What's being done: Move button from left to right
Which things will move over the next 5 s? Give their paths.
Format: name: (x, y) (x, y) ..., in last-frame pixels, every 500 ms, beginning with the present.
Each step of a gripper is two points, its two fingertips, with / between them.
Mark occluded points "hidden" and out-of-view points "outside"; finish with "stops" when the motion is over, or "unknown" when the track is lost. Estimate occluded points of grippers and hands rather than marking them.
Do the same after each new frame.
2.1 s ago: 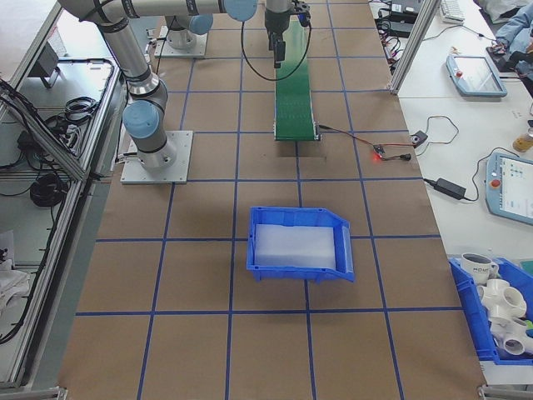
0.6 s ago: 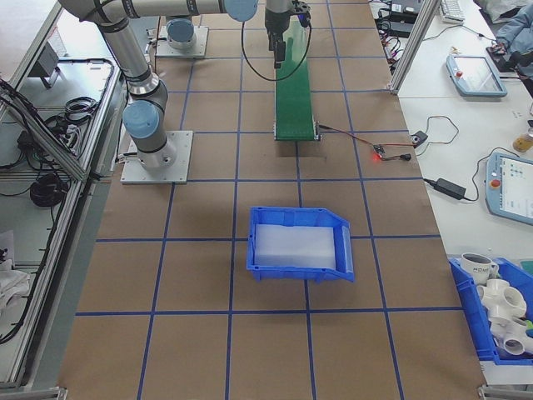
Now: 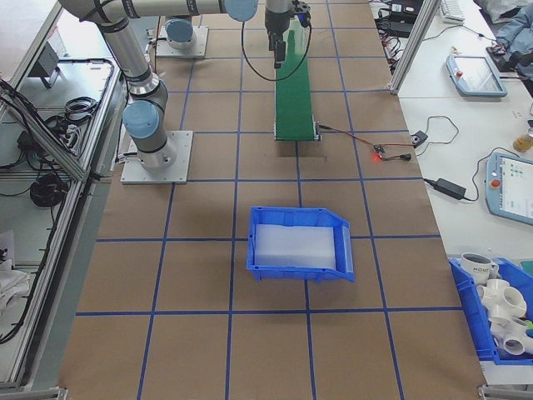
green-capped push button: hidden hidden hidden hidden (288, 67) hidden hidden hidden hidden (294, 78) (294, 84)
robot gripper: (277, 68)/(278, 62) (277, 68)/(278, 62) (279, 68)/(279, 62) (283, 68)/(283, 62) (287, 69)/(287, 63) (293, 77)/(292, 70) (301, 89)/(300, 82) (302, 93)/(301, 86) (300, 92)/(299, 86) stops

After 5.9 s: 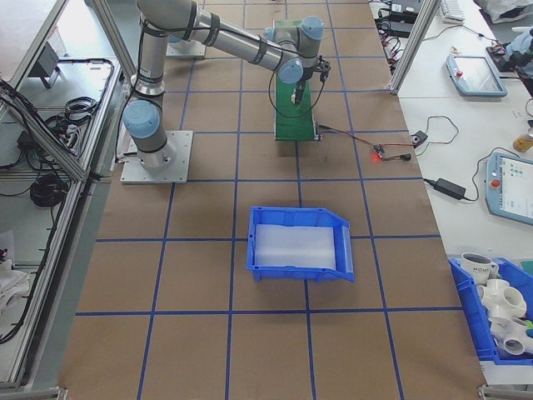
green-capped push button: (295, 98) (297, 108) (300, 120) (308, 142) (315, 164) (310, 193) (302, 223) (298, 242) stops
robot gripper: (297, 103)/(296, 98) (299, 113)/(298, 108) (303, 126)/(301, 120) (312, 148)/(308, 142) (321, 171)/(315, 163) (316, 199)/(308, 192) (309, 228)/(299, 221) (307, 242)/(292, 233) (314, 233)/(288, 219) (312, 195)/(286, 179) (307, 144)/(286, 127)

